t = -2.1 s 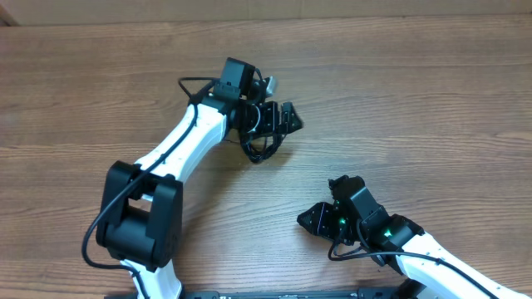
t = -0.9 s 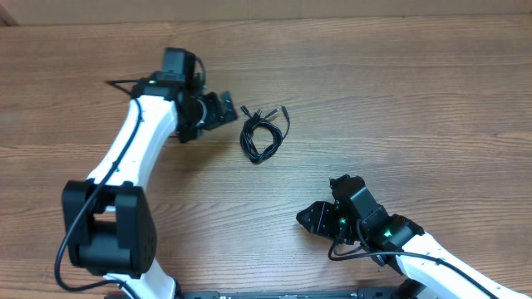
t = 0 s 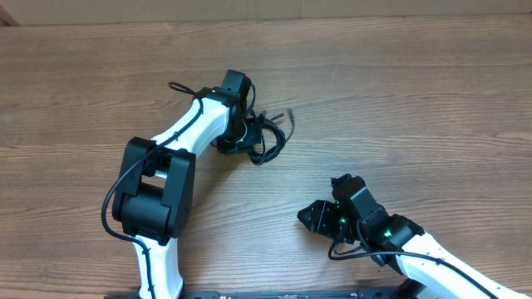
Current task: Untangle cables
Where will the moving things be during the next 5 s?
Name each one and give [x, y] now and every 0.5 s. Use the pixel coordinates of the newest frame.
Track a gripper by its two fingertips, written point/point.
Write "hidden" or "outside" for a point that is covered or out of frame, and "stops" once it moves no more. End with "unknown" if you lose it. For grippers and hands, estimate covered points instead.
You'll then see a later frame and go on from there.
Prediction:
black coiled cable bundle: [267, 138] [252, 124] [249, 157] [248, 176] [255, 176] [261, 176] [268, 174] [285, 171] [296, 182] [277, 178] [277, 178]
robot's left gripper: [249, 149]/[250, 148] [238, 128]/[239, 128] [240, 174]/[240, 173] [239, 193]/[239, 192] [249, 199]/[250, 198] [258, 193]/[259, 192] [261, 190]/[261, 189] [278, 176]/[279, 176] [286, 194]/[291, 193] [236, 172]/[266, 166] [258, 157]/[287, 153]
robot's right gripper: [301, 217]/[315, 222] [298, 223]/[310, 227] [284, 238]/[291, 240] [274, 218]/[282, 220] [270, 196]/[277, 200] [268, 200]/[275, 205] [267, 194]/[274, 200] [286, 179]/[291, 185] [319, 175]/[326, 183] [322, 203]/[336, 214] [328, 213]/[343, 225]

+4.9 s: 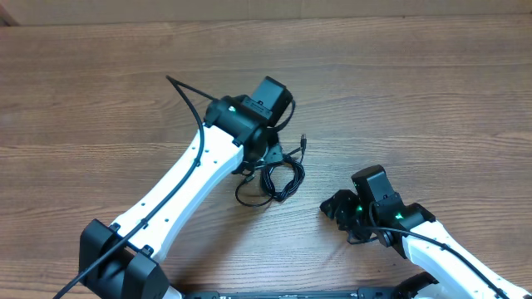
black coiled cable bundle: [277, 178] [277, 177] [275, 169] [262, 164] [238, 178] [217, 183] [242, 203] stops
robot's left gripper: [247, 164]/[271, 158] [287, 164]/[307, 165] [293, 175]/[294, 175] [281, 139]/[282, 139] [251, 161]/[252, 160] [226, 164]/[227, 163] [236, 185]/[252, 148] [207, 172]/[231, 139] [191, 161]/[225, 144] [158, 171]/[200, 141] [202, 223]/[234, 197]
robot's right gripper: [324, 208]/[338, 219] [347, 214]/[361, 228] [345, 212]/[369, 234] [344, 212]/[372, 237] stops

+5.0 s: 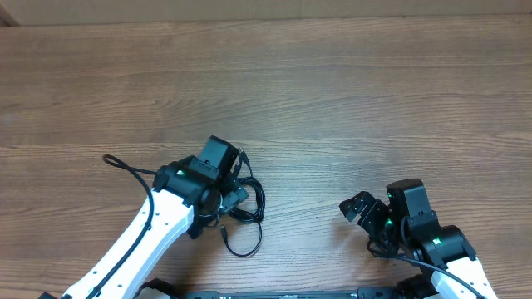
black coiled cable bundle: [242, 203] [242, 203] [242, 203] [242, 203] [242, 203] [244, 190] [247, 181] [247, 180] [248, 178] [249, 177] [245, 174]
robot's left gripper: [202, 223]/[234, 197] [243, 197]/[280, 183] [249, 192]/[283, 182] [248, 195]/[269, 189] [251, 186]/[266, 181] [252, 183]/[255, 182] [254, 173]/[276, 166] [253, 165]/[264, 154] [253, 163]/[260, 153] [248, 157]/[255, 144] [253, 154]/[253, 153]

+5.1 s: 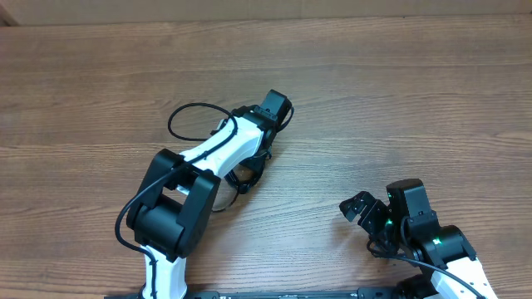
black coiled cable bundle: [244, 173] [243, 159] [236, 178] [247, 200] [243, 198] [239, 200] [226, 195] [209, 189] [215, 184] [224, 193] [221, 191]
robot's left gripper: [253, 154]/[253, 153] [262, 117]/[262, 116] [242, 171]/[244, 168] [253, 173]/[253, 173] [249, 172]/[249, 172] [246, 178]/[246, 178] [240, 178]/[240, 178] [207, 165]/[207, 164] [219, 162]/[219, 162] [230, 171]/[230, 171] [228, 172]/[228, 172]
robot's right gripper: [343, 208]/[371, 233] [342, 200]/[368, 225] [332, 194]/[356, 216] [289, 224]/[299, 218] [261, 222]/[280, 211] [255, 205]/[263, 203] [257, 205]/[257, 205] [276, 218]/[276, 218] [242, 209]/[254, 202] [248, 199]/[258, 194] [245, 204]/[245, 204]

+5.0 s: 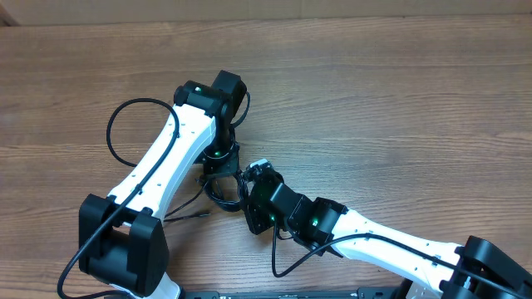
black coiled cable bundle: [221, 191] [224, 186] [227, 181] [230, 176] [231, 174] stops
robot's left gripper: [228, 172]/[228, 172] [218, 173]/[218, 173] [218, 167]/[218, 166] [234, 181]/[242, 156] [235, 145]/[260, 132] [213, 153]/[239, 143] [216, 195]/[227, 188] [227, 206]/[232, 200] [228, 208]/[239, 193] [218, 201]/[224, 190] [221, 199]/[225, 193]
robot's right gripper: [245, 204]/[245, 204] [258, 201]/[258, 201] [270, 205]/[270, 205] [265, 207]/[266, 207] [266, 204]/[270, 203] [270, 215]/[288, 210] [284, 221]/[305, 218] [291, 216]/[316, 215] stops

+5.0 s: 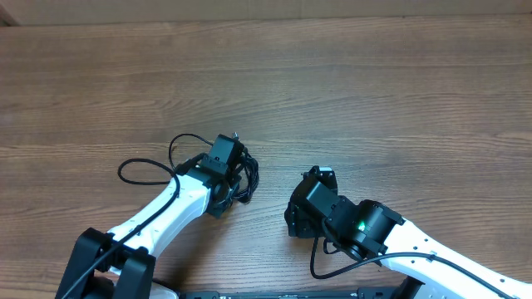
black coiled cable bundle: [230, 172] [229, 171] [228, 170] [243, 161] [249, 162] [250, 163] [244, 131] [258, 115] [280, 137] [277, 140] [275, 142]
robot's left gripper: [221, 199]/[225, 193] [231, 193]/[235, 186] [222, 202]/[222, 202] [225, 177]/[225, 177] [234, 180]/[235, 180] [239, 181]/[240, 181] [223, 139]/[223, 139] [242, 117]/[242, 117] [267, 132]/[267, 132] [267, 134]/[267, 134] [274, 137]/[275, 137]
robot's right gripper: [290, 216]/[319, 214] [292, 216]/[320, 215] [286, 219]/[312, 217] [250, 207]/[262, 207] [260, 188]/[268, 192] [261, 189]/[261, 189] [268, 207]/[268, 207] [262, 199]/[264, 198] [280, 169]/[286, 175] [280, 166]/[283, 170] [267, 167]/[270, 172]

